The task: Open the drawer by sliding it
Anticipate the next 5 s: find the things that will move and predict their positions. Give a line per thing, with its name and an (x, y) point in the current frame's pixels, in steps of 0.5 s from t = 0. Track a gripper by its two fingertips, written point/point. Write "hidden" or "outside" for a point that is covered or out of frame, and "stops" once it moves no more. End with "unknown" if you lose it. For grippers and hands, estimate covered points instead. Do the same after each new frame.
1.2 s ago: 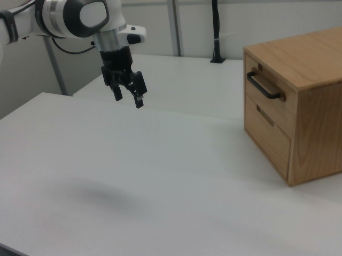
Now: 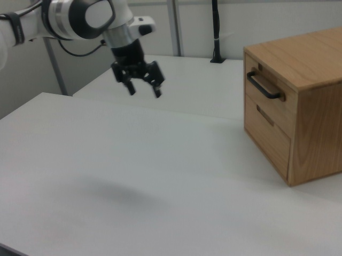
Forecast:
wooden drawer with black handle: (298, 84) (298, 84) (298, 84) (298, 84) (298, 84) (298, 84) (298, 84) (298, 84) (298, 84) (297, 84) (286, 86)
gripper: (159, 97)/(135, 95) (221, 88)/(197, 96) (257, 77)/(239, 94) (269, 81)/(257, 98) (272, 82)/(266, 93) (250, 79)/(248, 83) (235, 86)/(234, 88) (260, 90)/(254, 98) (263, 85)/(257, 93) (268, 88)/(264, 93) (259, 88)/(256, 93)

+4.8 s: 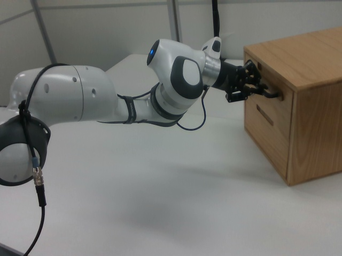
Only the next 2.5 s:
wooden drawer with black handle: (297, 84) (276, 88) (260, 92) (244, 95) (242, 96) (241, 97)
gripper: (266, 88)/(263, 92) (239, 90)/(236, 94) (216, 93)/(213, 97) (199, 96)/(196, 100) (187, 89)/(180, 96) (149, 90)/(127, 92)

